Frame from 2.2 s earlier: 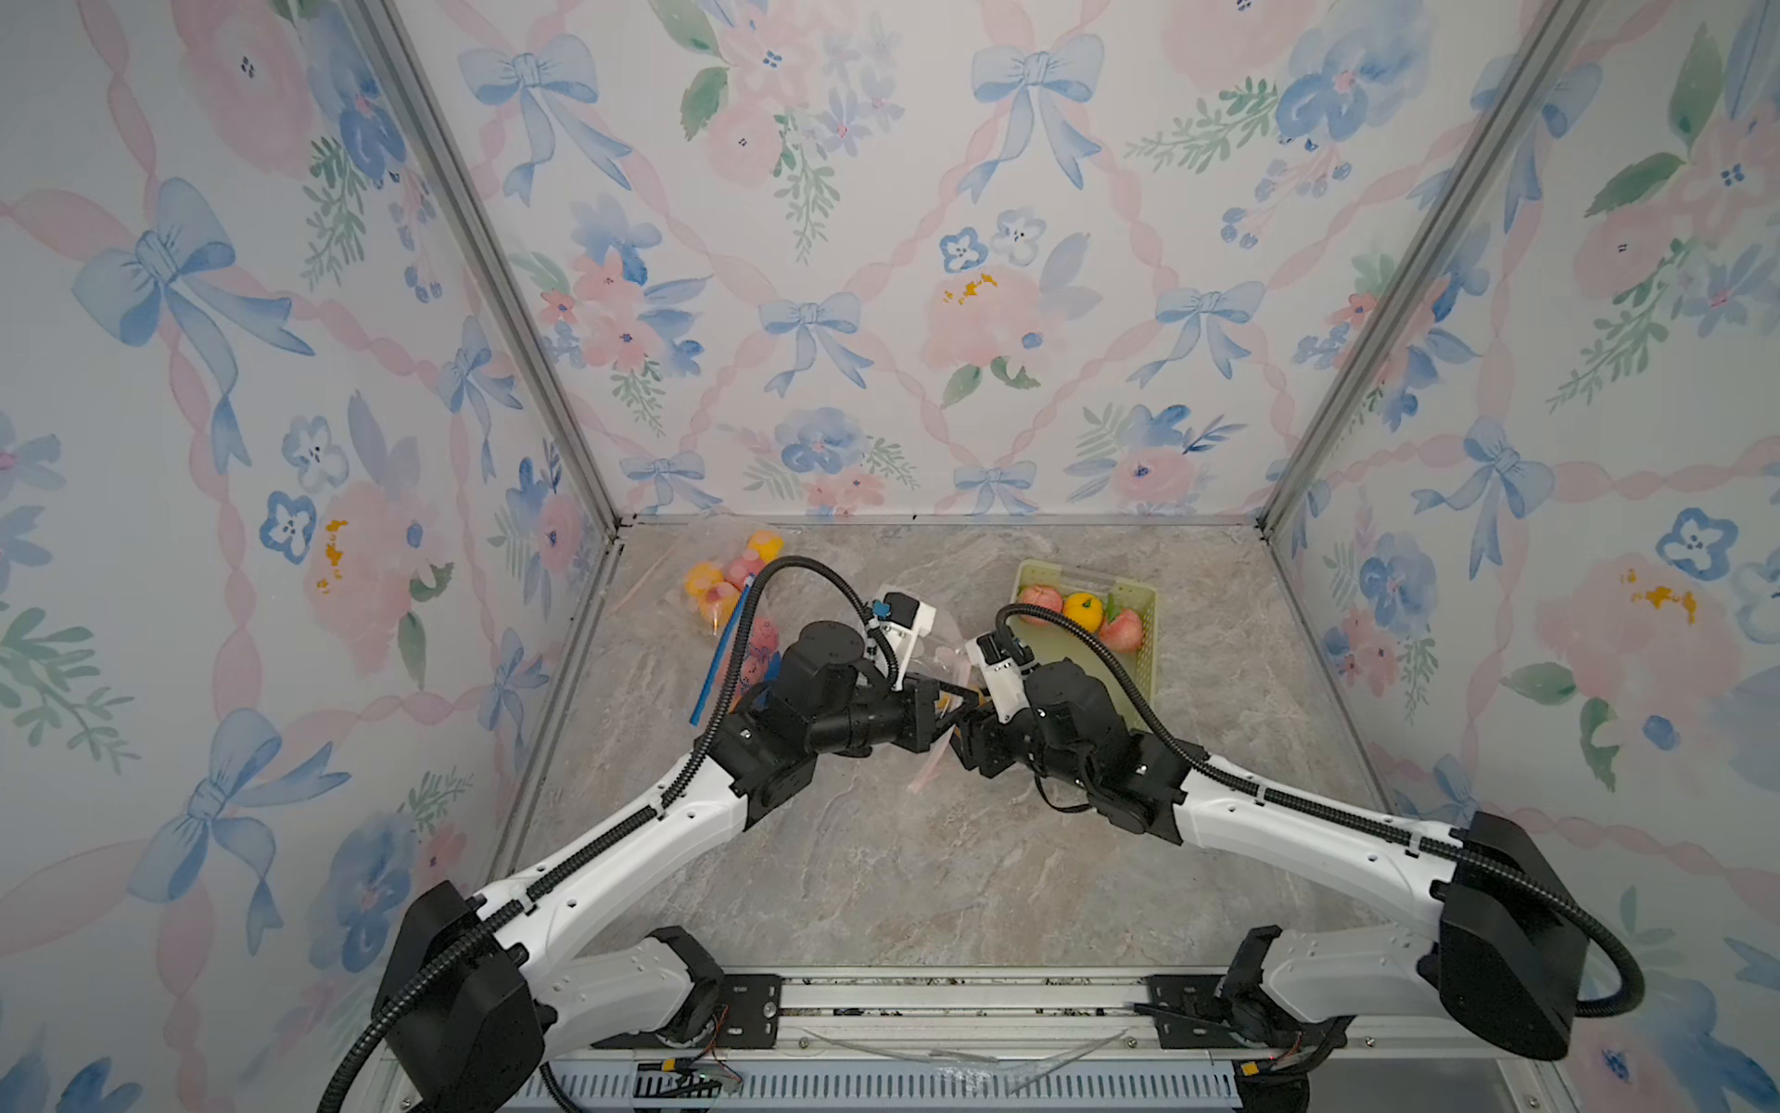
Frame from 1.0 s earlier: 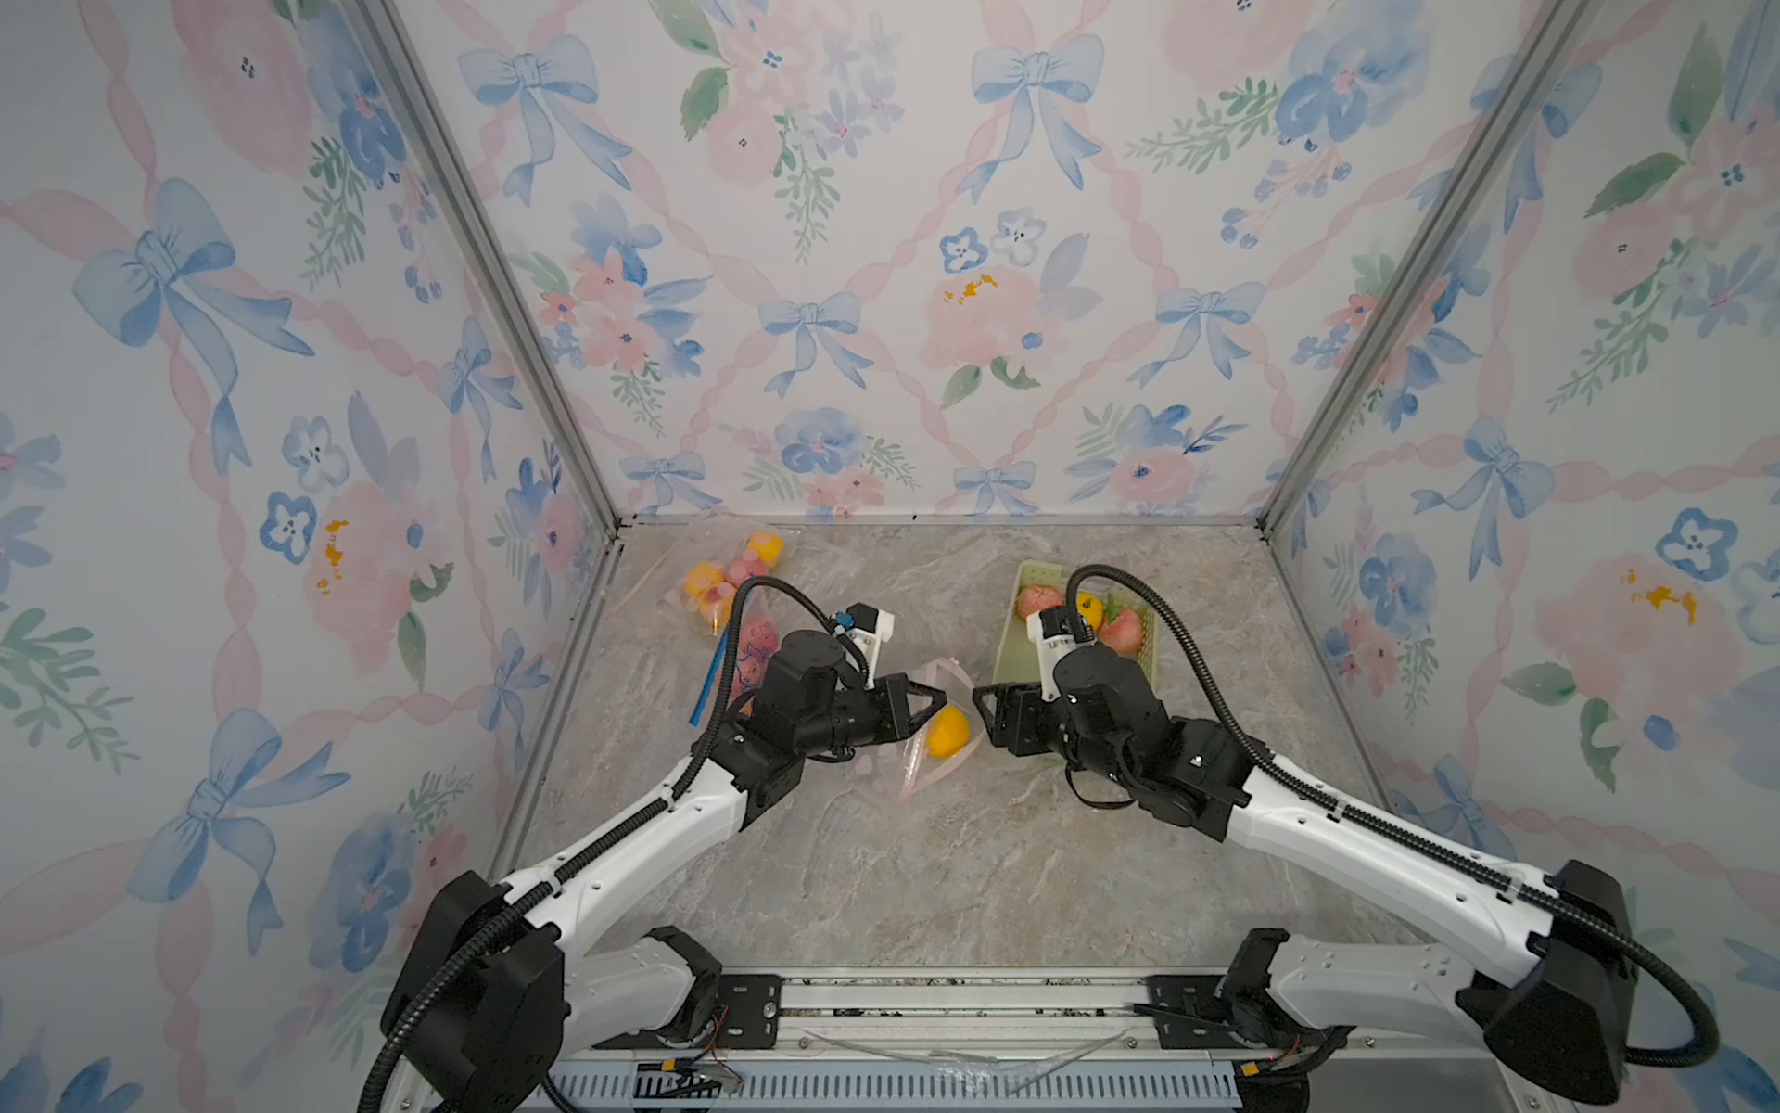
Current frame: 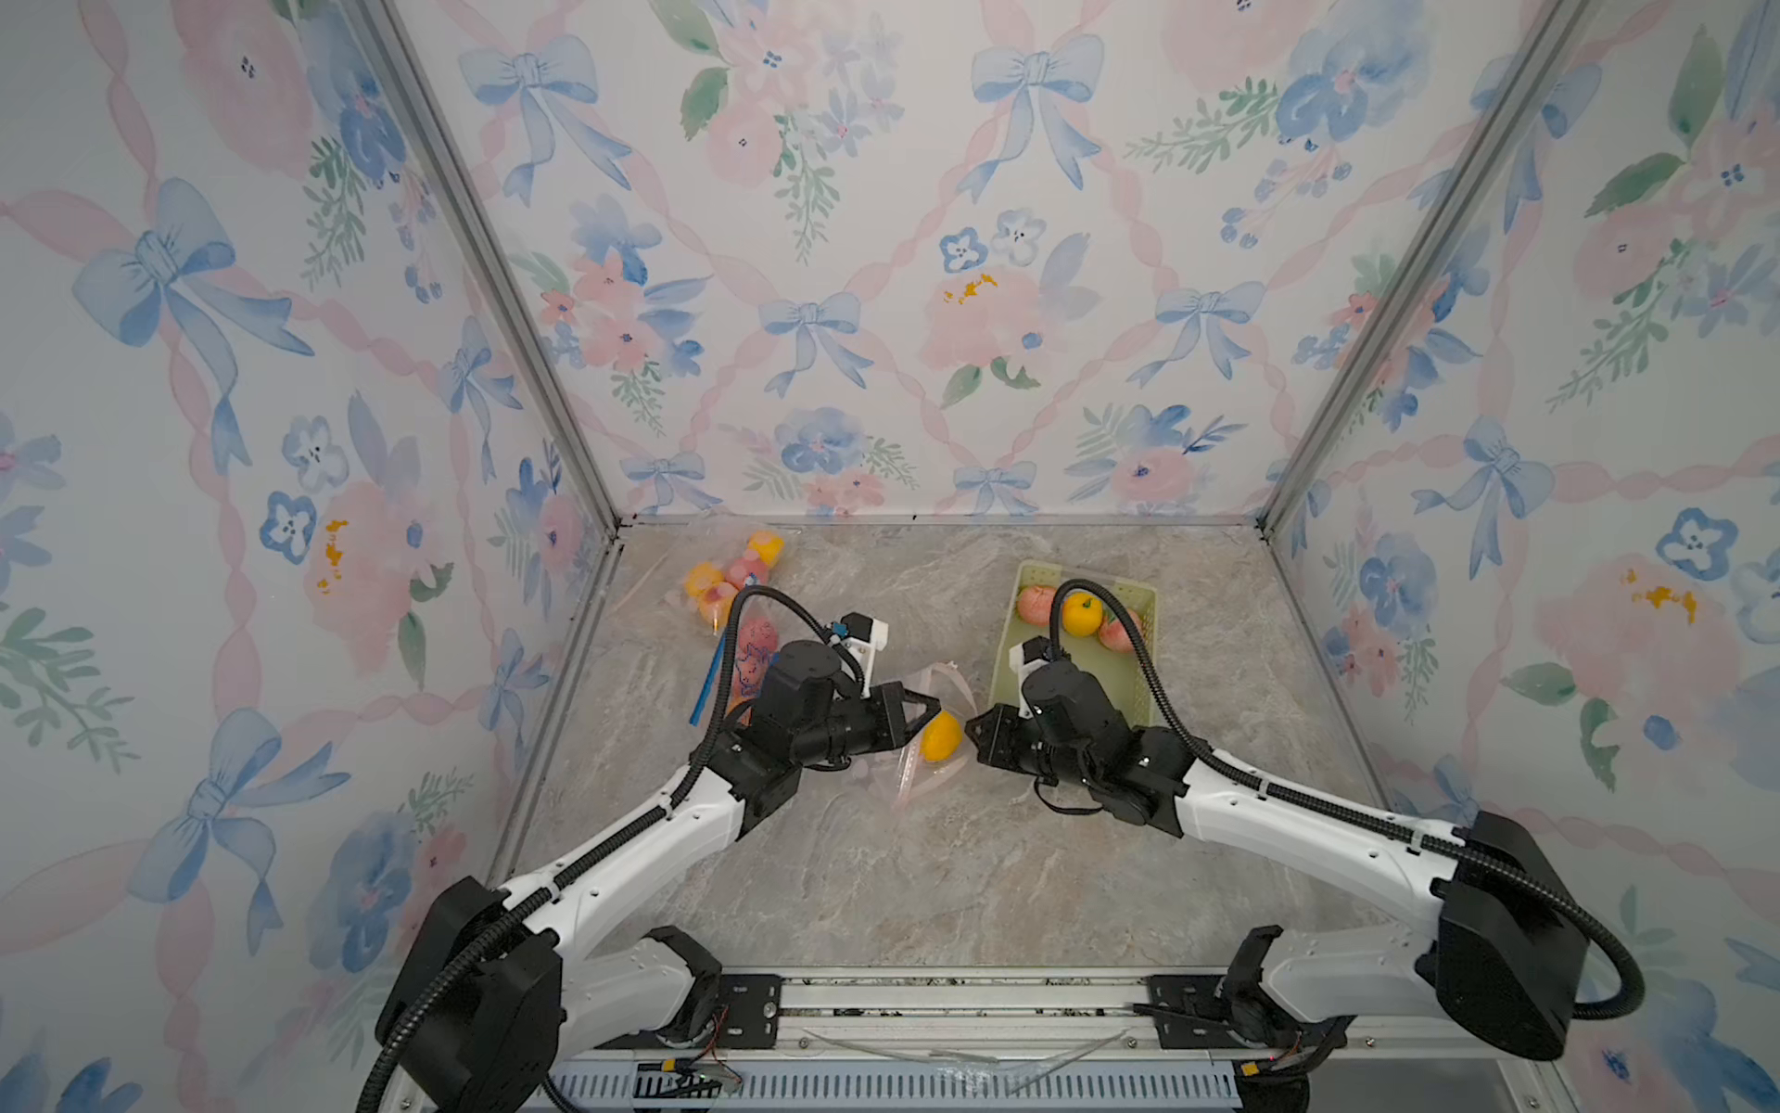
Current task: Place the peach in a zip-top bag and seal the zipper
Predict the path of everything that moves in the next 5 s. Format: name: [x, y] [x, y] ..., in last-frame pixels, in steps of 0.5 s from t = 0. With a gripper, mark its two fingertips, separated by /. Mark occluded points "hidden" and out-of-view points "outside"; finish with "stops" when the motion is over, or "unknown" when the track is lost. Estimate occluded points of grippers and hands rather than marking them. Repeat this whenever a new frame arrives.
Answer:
clear zip-top bag with pink zipper: [915, 729] [915, 726] [909, 712] [898, 709] stops
yellow peach: [940, 737] [948, 735] [915, 725] [887, 713] [882, 721] stops
pink peach: [1040, 604] [1040, 604] [1040, 604] [1040, 604] [1040, 604] [1040, 604] [1039, 604] [1038, 604] [1030, 607] [1012, 615] [935, 658]
robot's left gripper: [937, 707]/[938, 707] [876, 707]/[878, 707] [843, 689]/[845, 690] [862, 684]/[864, 684] [872, 691]/[873, 692] [879, 697]/[881, 697] [883, 695]/[885, 696] [886, 697]/[888, 698] stops
robot's right gripper: [965, 727]/[970, 729] [974, 700]/[976, 699] [989, 706]/[991, 706] [940, 717]/[973, 709] [1006, 630]/[1052, 631] [1044, 616]/[1087, 623] [1025, 589]/[1064, 595] [1021, 598]/[1064, 604] [1033, 609]/[1064, 612] [996, 623]/[1029, 622] [919, 660]/[948, 658]

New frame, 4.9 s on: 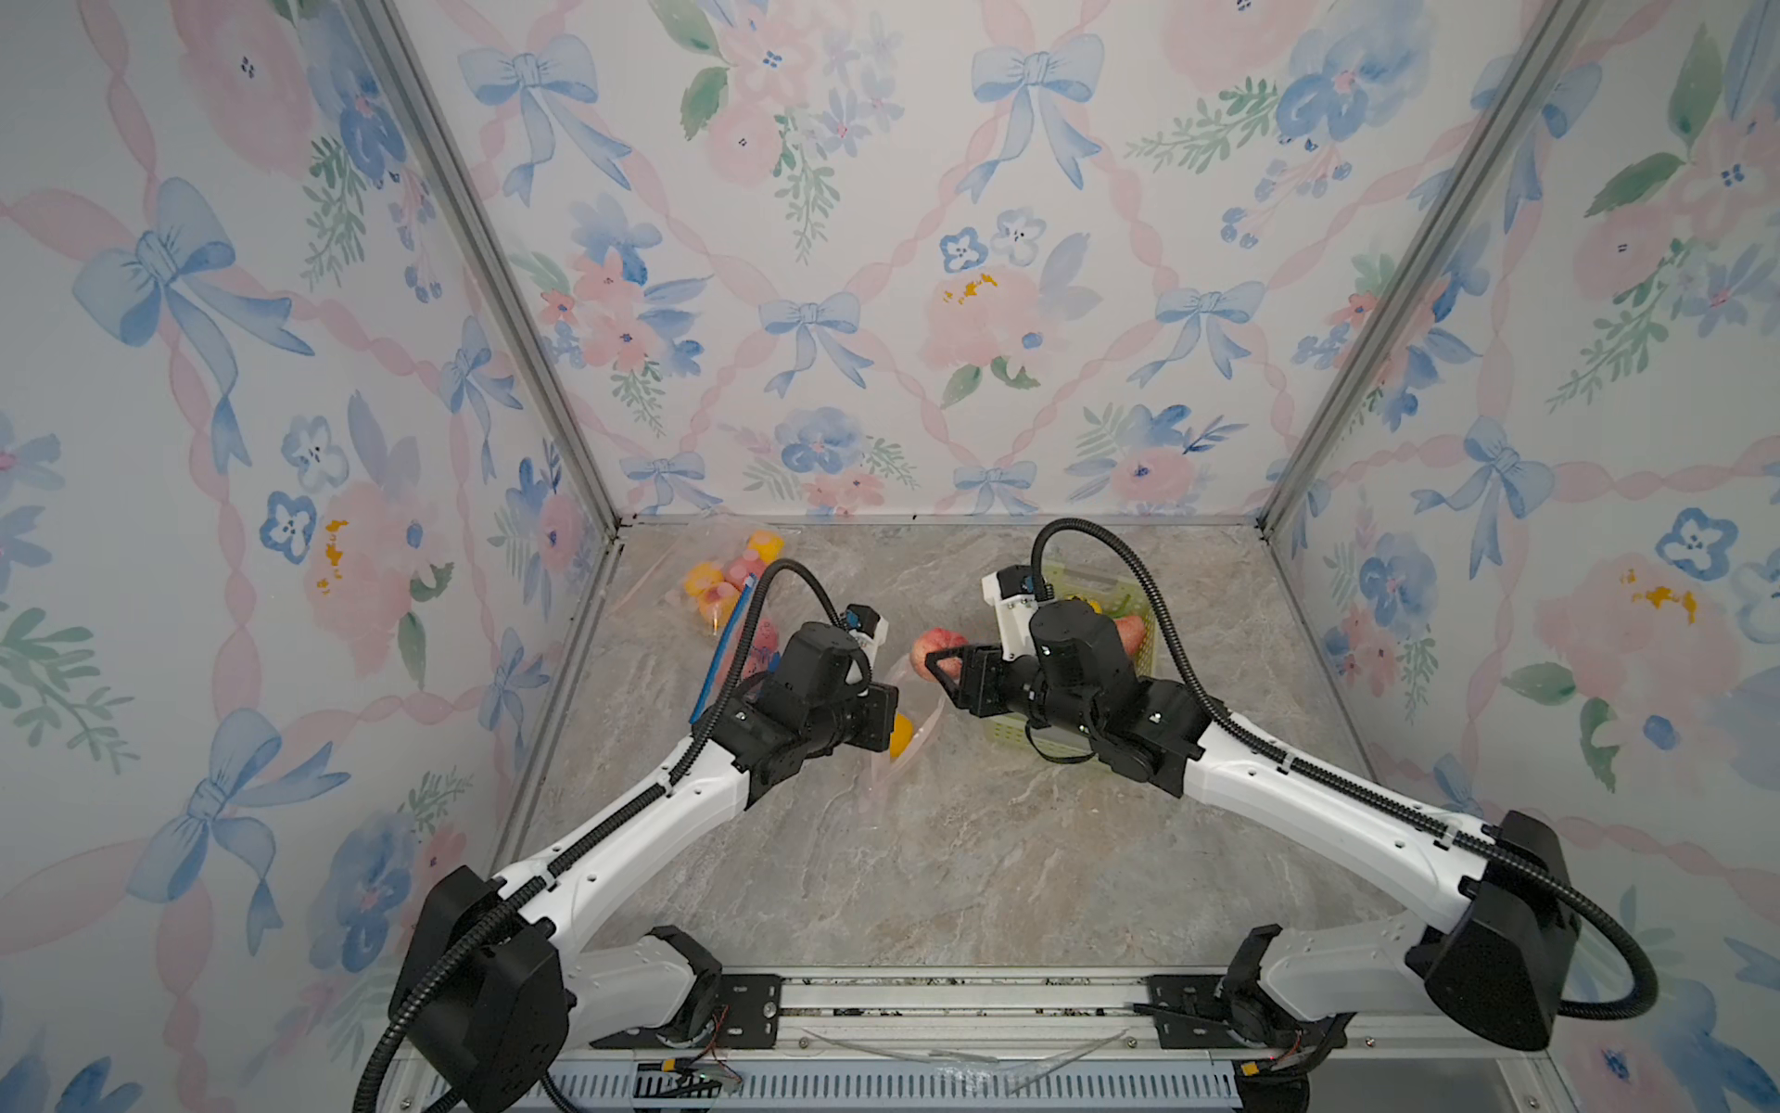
clear zip-top bag with pink zipper: [893, 710] [879, 732] [890, 736] [902, 738] [922, 732] stops
yellow peach: [893, 732] [854, 746] [867, 750] [885, 758] [910, 754] stops
pink peach: [937, 654] [918, 682] [926, 701] [929, 710] stops
robot's left gripper: [895, 702]/[897, 703] [893, 703]/[895, 703] [912, 708]/[914, 708] [922, 711]/[924, 711] [921, 710]/[923, 710] [910, 716]/[911, 716] [926, 705]/[927, 706] stops
robot's right gripper: [927, 661]/[957, 658] [908, 691]/[939, 690] [916, 707]/[950, 702] [924, 713]/[983, 701] [992, 648]/[1050, 647] [1068, 627]/[1121, 636] [1051, 609]/[1100, 612] [1048, 607]/[1097, 606] [1050, 611]/[1096, 610] [1050, 620]/[1085, 618] [1014, 629]/[1051, 627]

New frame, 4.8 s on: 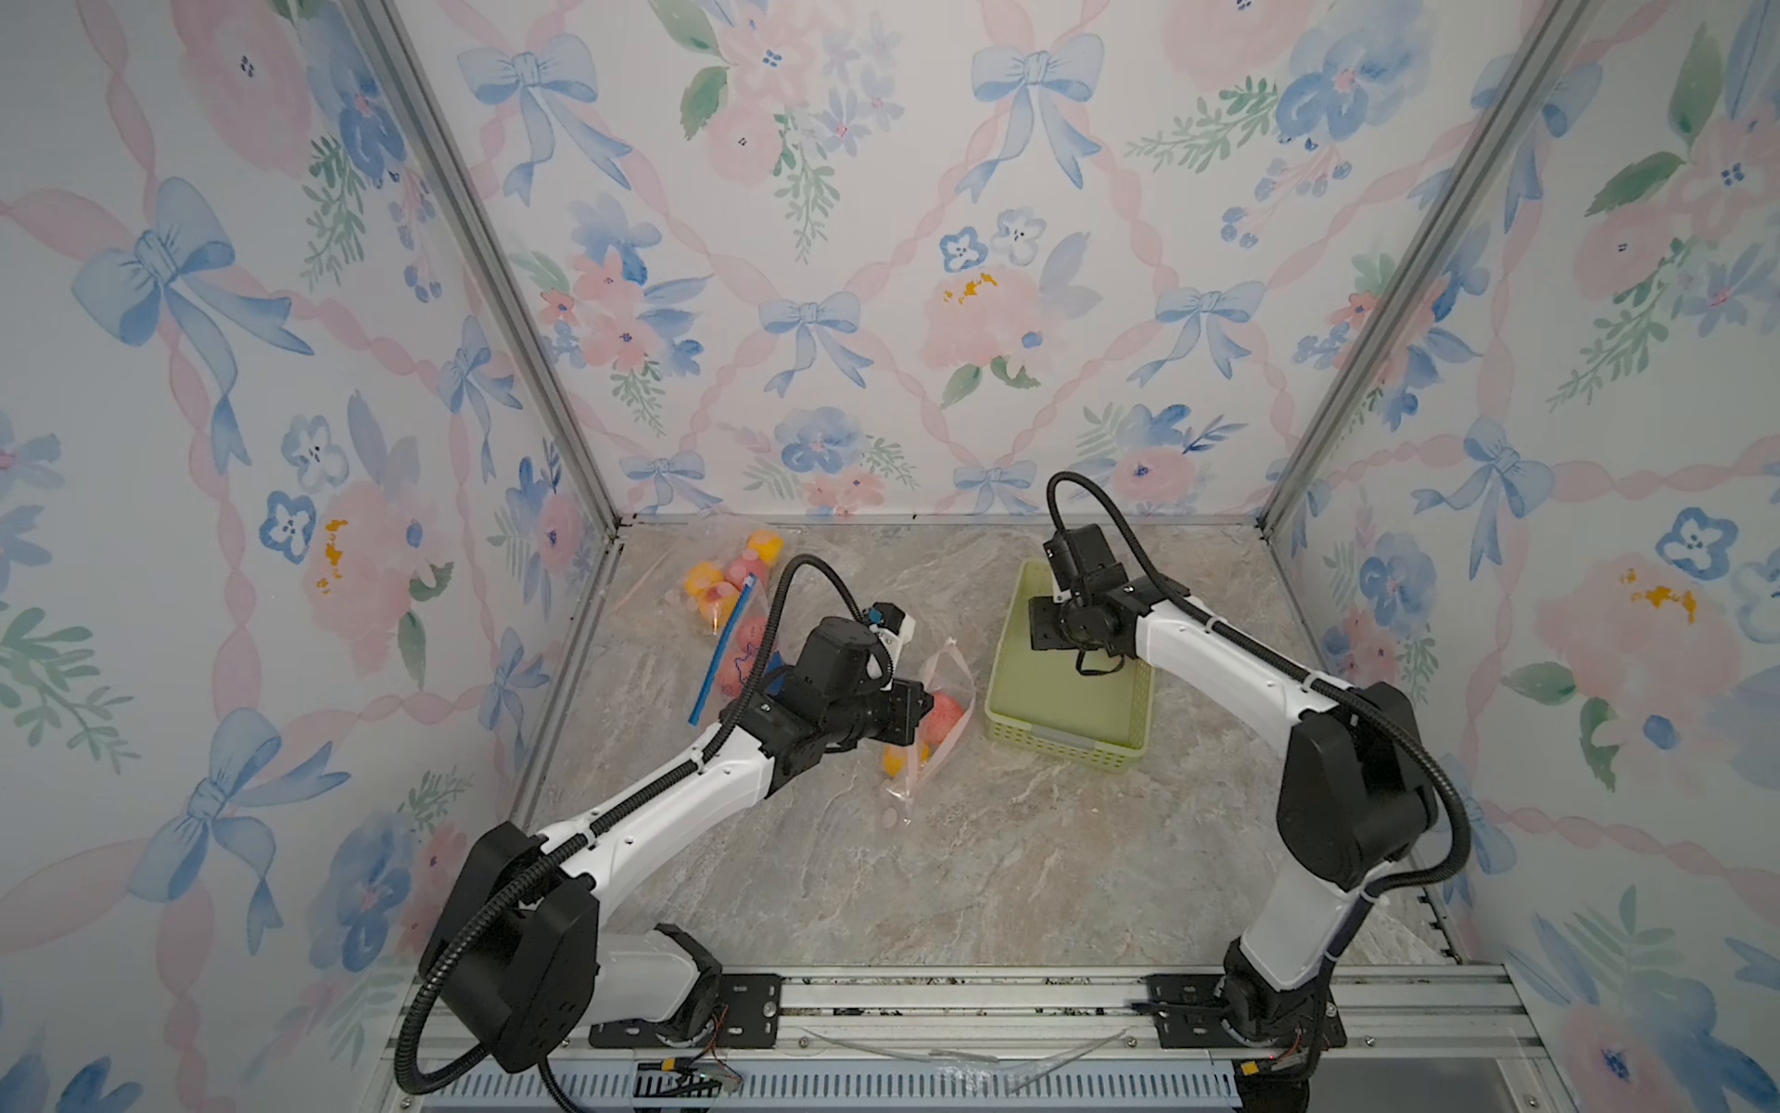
yellow peach: [901, 760] [908, 752] [893, 757] [879, 726] [877, 730] [882, 735] [905, 752] [915, 761] [927, 762] [942, 764] [894, 770]
yellow peach: hidden [973, 648] [954, 673] [943, 704] [949, 708] [951, 713] [955, 719] [957, 724] [950, 731] [937, 735] [905, 739]
robot's left gripper: [930, 703]/[932, 703] [934, 700]/[936, 700] [931, 696]/[933, 697] [935, 681]/[937, 681] [950, 695]/[951, 695] [951, 694]/[952, 694] [947, 698]/[948, 698] [947, 699]/[948, 699] [945, 703]/[947, 703] [885, 698]/[887, 698] [887, 681]/[889, 682]
robot's right gripper: [1032, 626]/[1069, 625] [965, 654]/[1000, 651] [939, 688]/[974, 684] [930, 724]/[965, 713] [936, 721]/[975, 704] [931, 748]/[982, 724] [942, 716]/[992, 697] [983, 701]/[1018, 709] [971, 707]/[975, 709] [960, 700]/[962, 700] [973, 711]/[975, 711]

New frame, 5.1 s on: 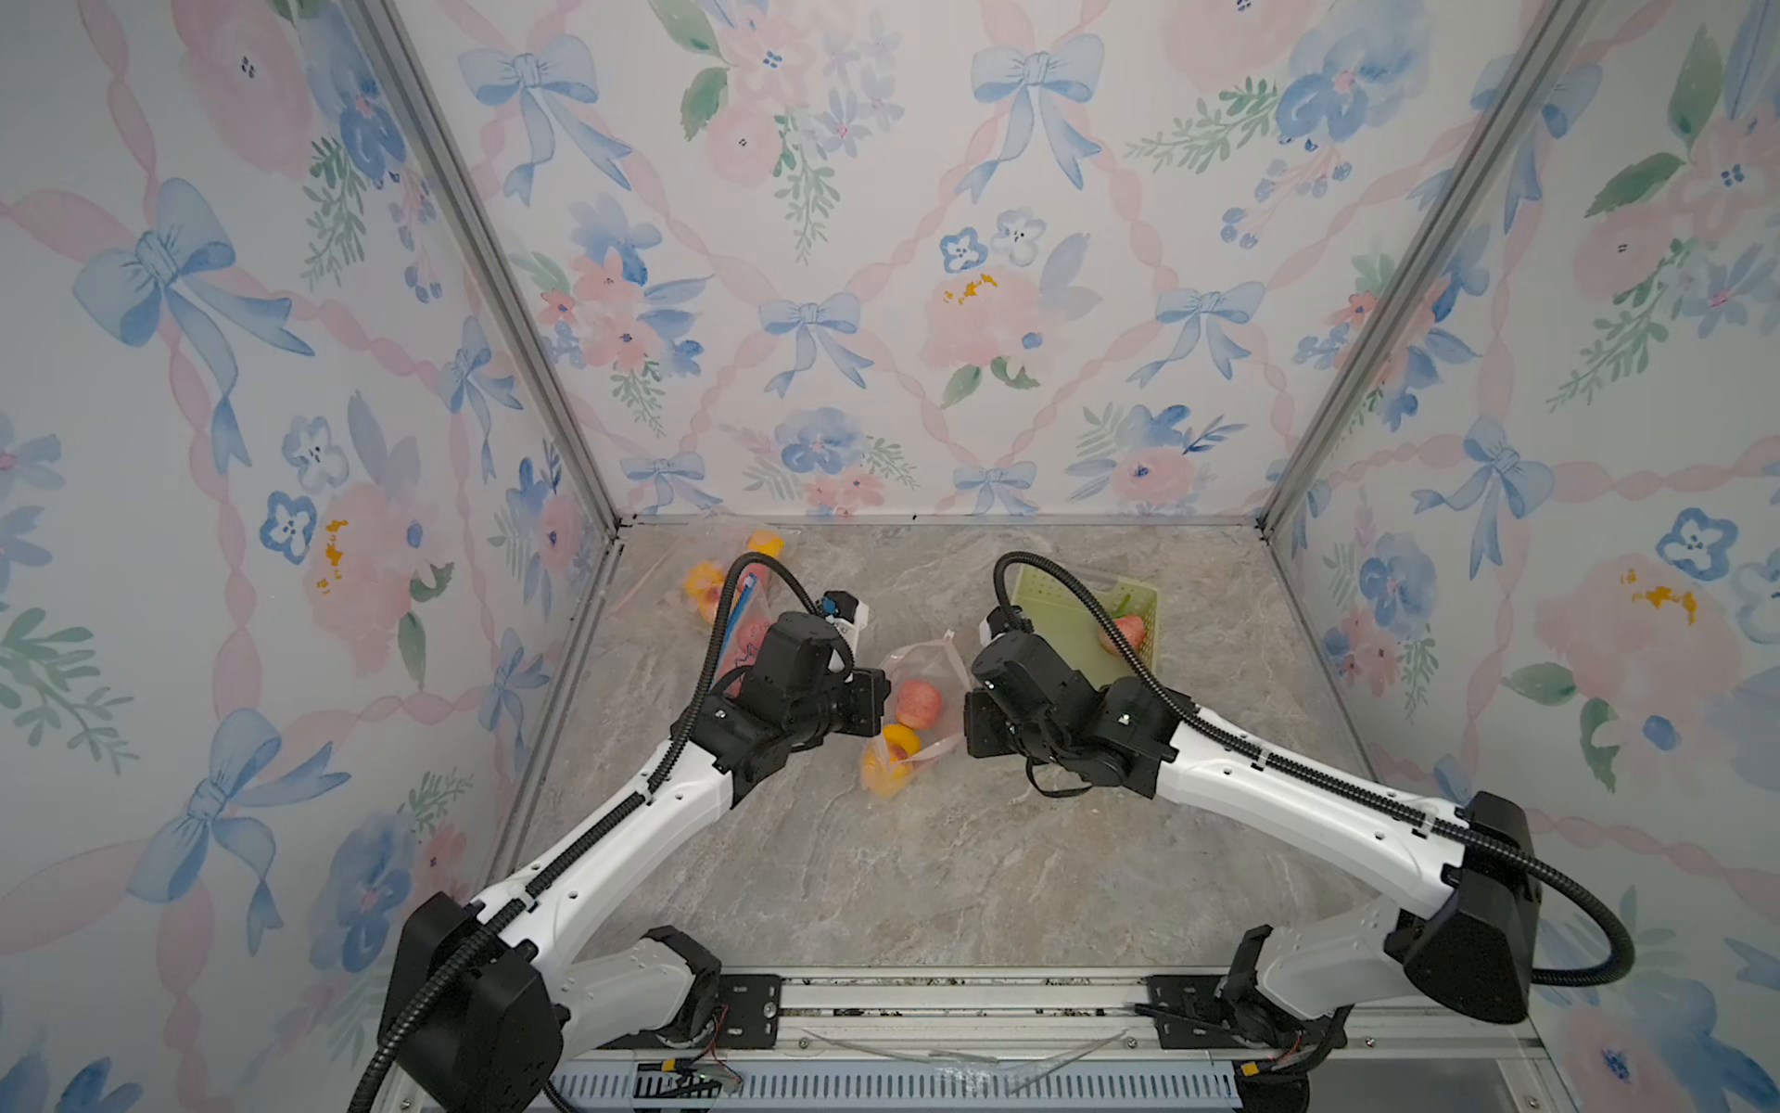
pink peach: [1121, 632] hidden [1121, 632] [1121, 632] [1115, 632] hidden hidden [926, 658] [916, 691] [909, 713] [909, 715]
robot's right gripper: [966, 708]/[982, 707] [1048, 626]/[1097, 631] [1073, 621]/[1121, 619] [1085, 625]/[1133, 616] [1088, 639]/[1131, 630] [1084, 641]/[1121, 634] [972, 624]/[1013, 614] [892, 665]/[929, 655] [913, 688]/[953, 679] [902, 701]/[956, 687] [943, 692]/[989, 694]

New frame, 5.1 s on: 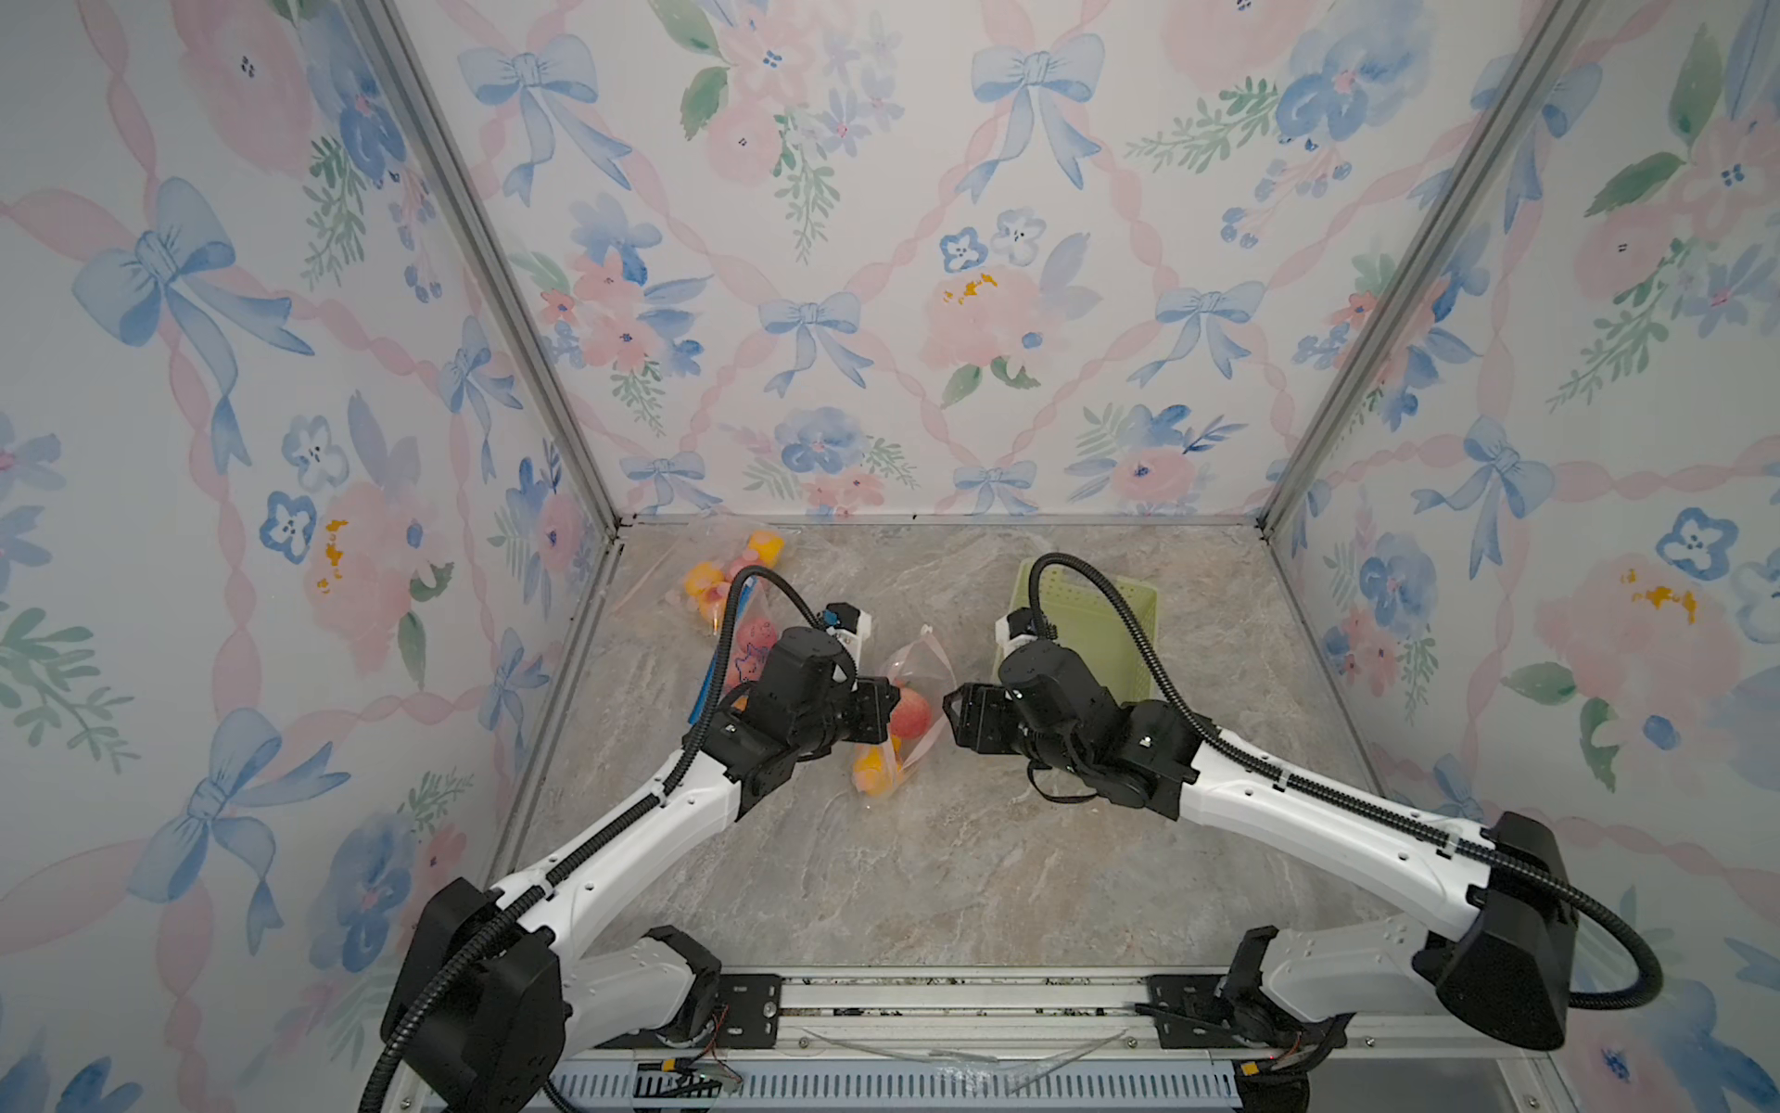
clear zip-top bag with pink zipper: [901, 715] [911, 723] [925, 736] [945, 751] [972, 767] [986, 780] [990, 786] [985, 773] [971, 748] stops
yellow peach: [873, 774] [890, 782] [922, 799] [957, 812] [995, 817] [1014, 825] [1014, 826] [1013, 807] [996, 784] stops
pink peach: [890, 718] [896, 728] [907, 742] [922, 753] [941, 761] [953, 774] [951, 784] [940, 771] [908, 738] [896, 745] [893, 747]
yellow peach: [879, 757] [892, 764] [916, 778] [942, 788] [972, 788] [991, 789] [989, 795] [987, 784] [971, 773] stops
pink peach: [909, 715] [913, 723] [921, 733] [932, 744] [949, 756] [960, 771] [958, 782] [957, 773] [947, 748] stops
robot's left gripper: [898, 695]/[899, 695] [902, 699]/[903, 699] [870, 677]/[910, 679] [801, 690]/[848, 692] [841, 706]/[880, 734] [887, 704]/[915, 761] [921, 725]/[932, 775] [930, 737]/[930, 739] [915, 687]/[915, 689] stops
robot's right gripper: [943, 704]/[988, 706] [916, 717]/[934, 720] [931, 718]/[933, 717] [972, 724]/[972, 723] [992, 736]/[992, 735] [1003, 758]/[1004, 757] [1003, 765]/[1003, 764] [1008, 762]/[1008, 761] [1037, 739]/[1045, 728] [1017, 742]/[1046, 717] [966, 730]/[997, 686]

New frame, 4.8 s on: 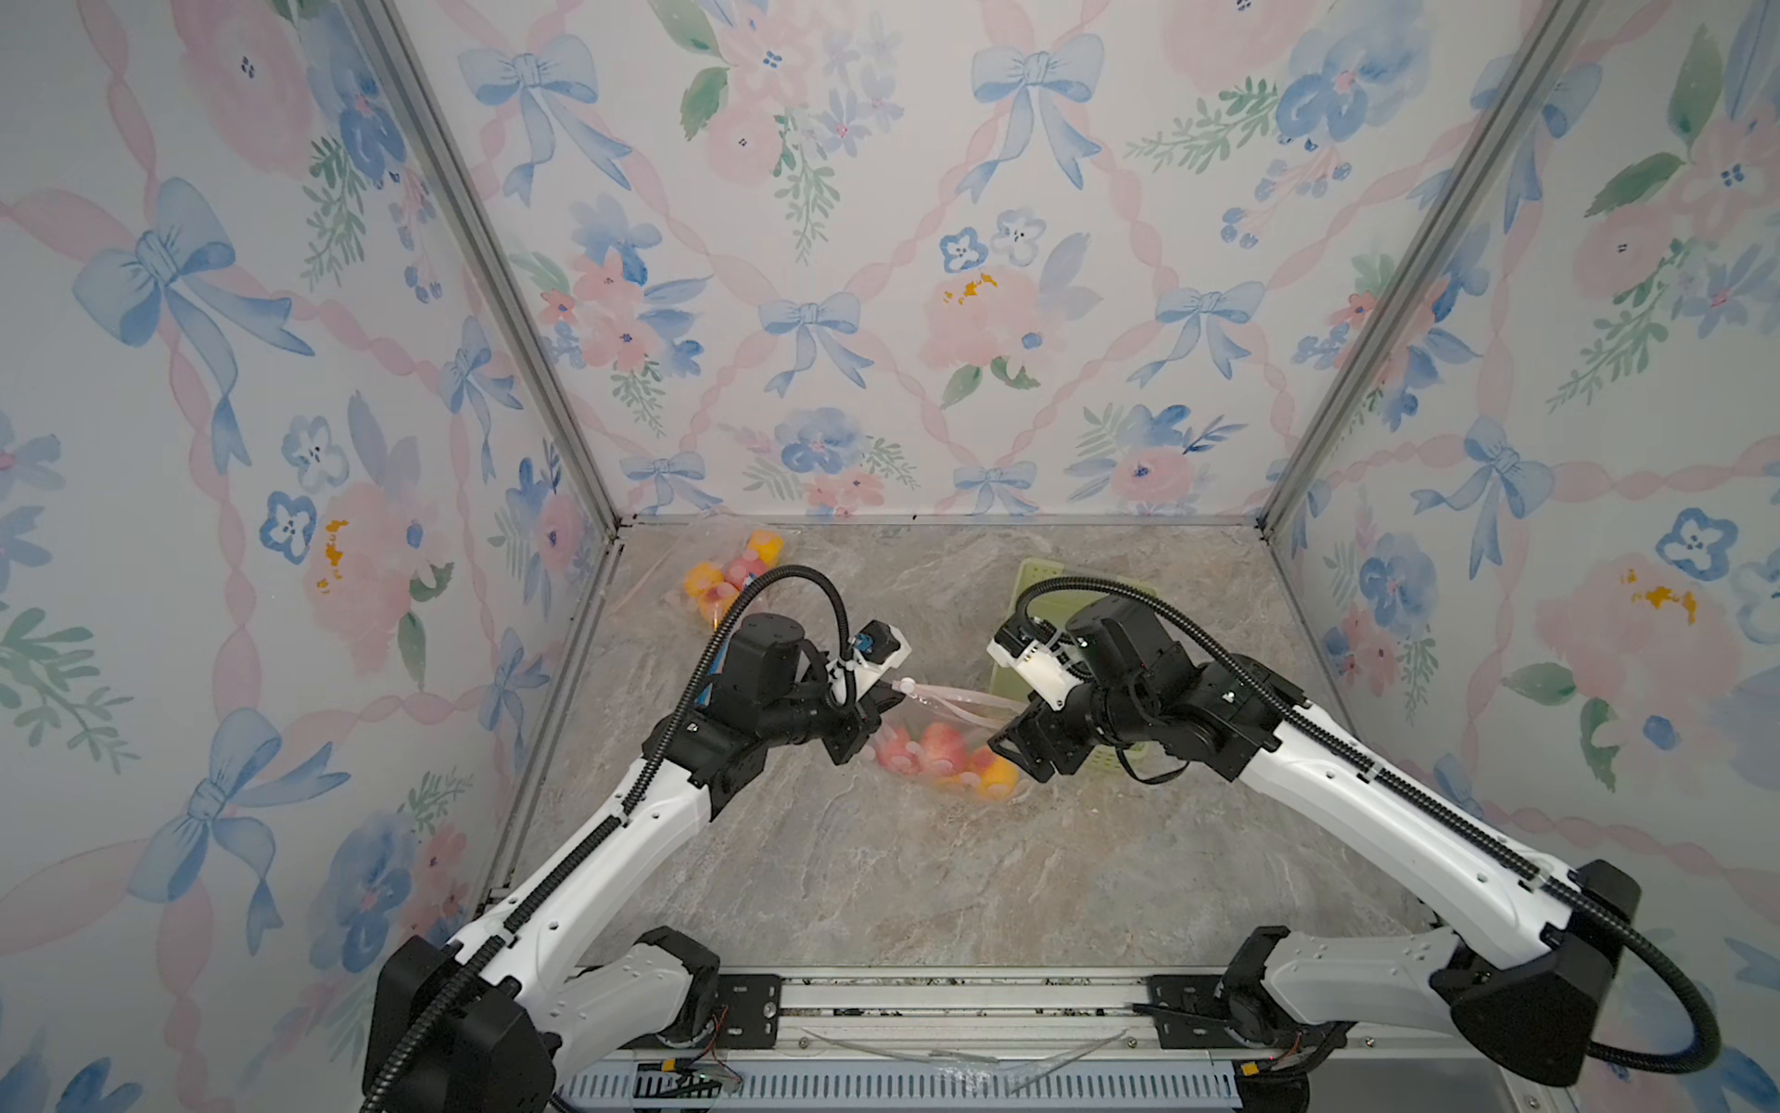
clear zip-top bag with pink zipper: [960, 740] [962, 744] [962, 747] [962, 750] [959, 746] [949, 741] [923, 705] [911, 685] [903, 642] stops
yellow peach: [996, 774] [988, 776] [983, 778] [980, 782] [981, 778] [975, 782] [962, 742] [948, 719] [937, 671] [942, 661] [948, 662]
pink peach: [893, 748] [893, 745] [893, 741] [893, 738] [889, 737] [889, 739] [871, 714] [861, 701] [855, 658] stops
yellow peach: [960, 768] [960, 768] [958, 768] [957, 770] [953, 769] [944, 771] [925, 741] [912, 723] [898, 676] [903, 660] [909, 657]
pink peach: [943, 746] [941, 748] [940, 748] [940, 750] [937, 746] [925, 741] [905, 710] [892, 691] [883, 647] [883, 631] [887, 623]
robot's left gripper: [902, 696]/[903, 697] [905, 695]/[906, 697] [906, 698]/[907, 699] [907, 696]/[908, 698] [893, 685]/[895, 686] [868, 666]/[869, 667] [834, 637]/[836, 638] [824, 623]/[826, 623] [817, 576]/[818, 577] [833, 583]/[834, 583] [818, 588]/[851, 589]
robot's right gripper: [990, 745]/[1027, 702] [920, 706]/[936, 673] [902, 694]/[911, 674] [902, 690]/[906, 682] [909, 685]/[912, 680] [940, 690]/[943, 685] [999, 691]/[1003, 686] [1010, 675]/[1015, 671] [991, 613]/[995, 610] [984, 618]/[990, 616] [967, 632]/[1008, 614]

